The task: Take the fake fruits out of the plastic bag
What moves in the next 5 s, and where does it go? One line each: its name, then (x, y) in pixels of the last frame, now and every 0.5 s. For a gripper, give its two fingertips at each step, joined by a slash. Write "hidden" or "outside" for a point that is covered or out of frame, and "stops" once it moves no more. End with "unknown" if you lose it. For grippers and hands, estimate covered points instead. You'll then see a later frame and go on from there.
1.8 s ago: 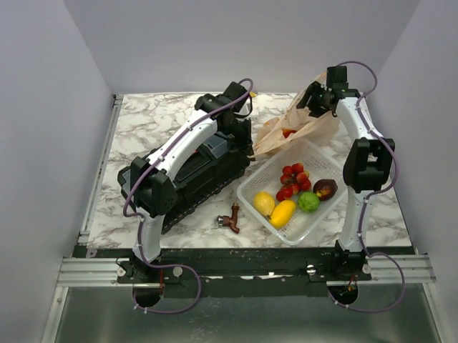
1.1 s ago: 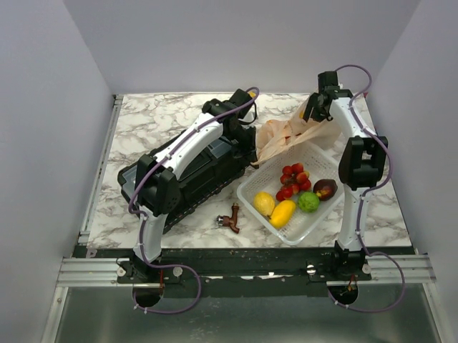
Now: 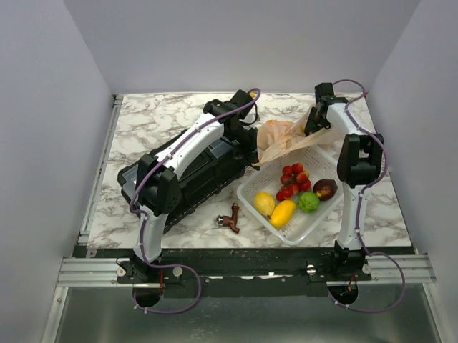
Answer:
peach plastic bag with banana print: (298, 136) (302, 123) (298, 115) (288, 104) (284, 108) (282, 117) (279, 123) (276, 124) (273, 124) (274, 122) (277, 119)
red fake pomegranate: hidden (289, 133) (286, 131) hidden (273, 121) hidden hidden (273, 126) hidden (271, 120) (275, 115)
robot's left gripper: (260, 168)/(260, 168) (259, 157)/(259, 157) (258, 144)/(258, 144) (248, 95)/(248, 95) (253, 130)/(253, 130) (259, 157)/(259, 157) (259, 160)/(259, 160) (258, 164)/(258, 164) (258, 164)/(258, 164) stops
robot's right gripper: (308, 136)/(318, 139) (302, 107)/(305, 108) (290, 98)/(297, 104) (288, 62)/(294, 70) (283, 82)/(294, 96) (284, 120)/(298, 128) (273, 115)/(287, 124) (264, 114)/(279, 124) (257, 115)/(273, 122) (263, 120)/(277, 125) (265, 104)/(279, 110)

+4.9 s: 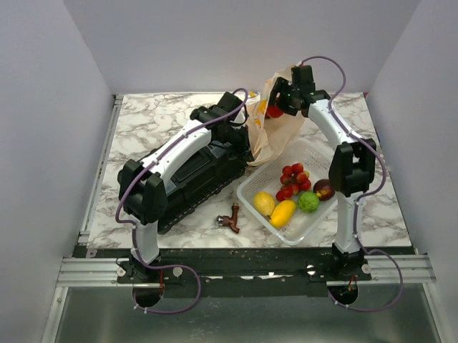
red fake pomegranate: (274, 110) (280, 123) (289, 127) (284, 170) (281, 181) (275, 185) stops
robot's right gripper: (265, 104)/(279, 110) (267, 130)/(281, 136) (276, 120)/(291, 125) (273, 165)/(288, 168) (270, 175)/(286, 177) (270, 176)/(291, 179) (276, 139)/(293, 141) (276, 121)/(286, 123) (273, 114)/(284, 117) (269, 115)/(280, 118) (262, 107)/(275, 112)

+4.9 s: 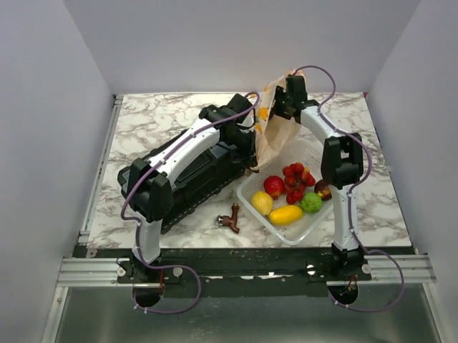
peach plastic bag with banana print: (277, 118) (274, 121) (273, 121) (277, 116) (285, 118) (284, 117) (285, 120) (283, 121) (282, 124) stops
dark round fake fruit: hidden hidden hidden (274, 110) (276, 133) (290, 139) (300, 172) (303, 189) (303, 203) (301, 215) (301, 217)
robot's left gripper: (259, 171)/(259, 171) (259, 171)/(259, 171) (258, 172)/(258, 172) (260, 161)/(260, 161) (266, 142)/(266, 142) (259, 150)/(259, 150) (253, 153)/(253, 153) (245, 158)/(245, 158) (240, 160)/(240, 160) stops
robot's right gripper: (263, 109)/(276, 113) (259, 109)/(272, 115) (260, 112)/(270, 116) (266, 107)/(277, 112) (271, 130)/(283, 135) (291, 123)/(305, 126) (300, 171)/(314, 175) (298, 186)/(312, 189) (295, 186)/(315, 190) (292, 158)/(311, 162) (280, 125)/(291, 128)

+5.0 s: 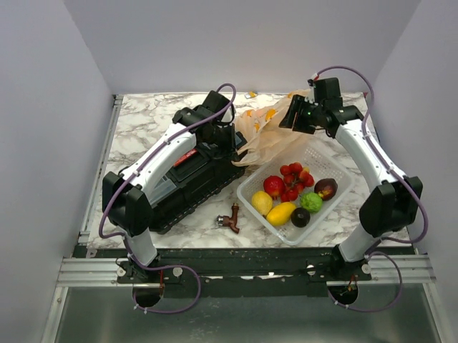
peach plastic bag with banana print: (281, 126) (279, 128) (280, 127) (279, 127) (279, 127) (279, 127) (282, 126) (287, 124) (289, 122) (286, 120) (290, 112)
orange-yellow fake mango: hidden hidden hidden hidden hidden hidden hidden (276, 136) (278, 138) (280, 133) (293, 152)
robot's left gripper: (240, 162)/(240, 162) (247, 161)/(247, 161) (253, 167)/(253, 167) (258, 165)/(258, 165) (261, 169)/(261, 169) (258, 172)/(258, 172) (249, 168)/(249, 168) (257, 159)/(257, 159) (259, 161)/(259, 161) (257, 155)/(257, 155) (256, 151)/(256, 151)
robot's right gripper: (281, 125)/(292, 128) (272, 130)/(280, 133) (259, 127)/(267, 134) (248, 119)/(254, 130) (237, 114)/(242, 125) (239, 116)/(244, 124) (265, 112)/(270, 119) (266, 131)/(273, 138) (273, 131)/(281, 136) (277, 124)/(285, 130) (289, 123)/(299, 127)

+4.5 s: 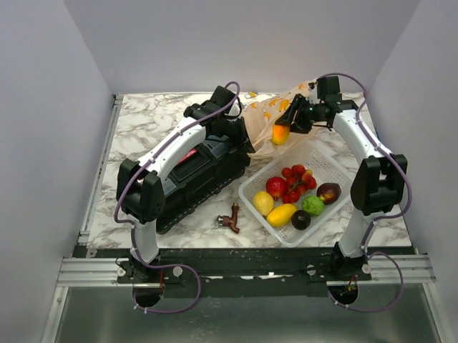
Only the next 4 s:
peach plastic bag with banana print: (286, 119) (290, 111) (294, 103) (294, 99) (291, 114) (290, 118) (292, 119) (295, 120) (297, 120)
orange-yellow fake mango: (281, 133) (294, 153) (307, 174) (327, 177) stops
robot's left gripper: (257, 155)/(257, 155) (256, 150)/(256, 150) (263, 131)/(263, 131) (259, 109)/(262, 105) (240, 107)/(248, 99) (226, 109)/(236, 104) (216, 117)/(227, 113) (181, 144)/(196, 152) (150, 153)/(170, 165)
robot's right gripper: (277, 124)/(285, 130) (290, 123)/(300, 128) (303, 162)/(315, 167) (324, 166)/(337, 169) (319, 167)/(333, 169) (316, 168)/(337, 171) (322, 151)/(348, 157) (351, 148)/(379, 158) (388, 157)/(417, 167)

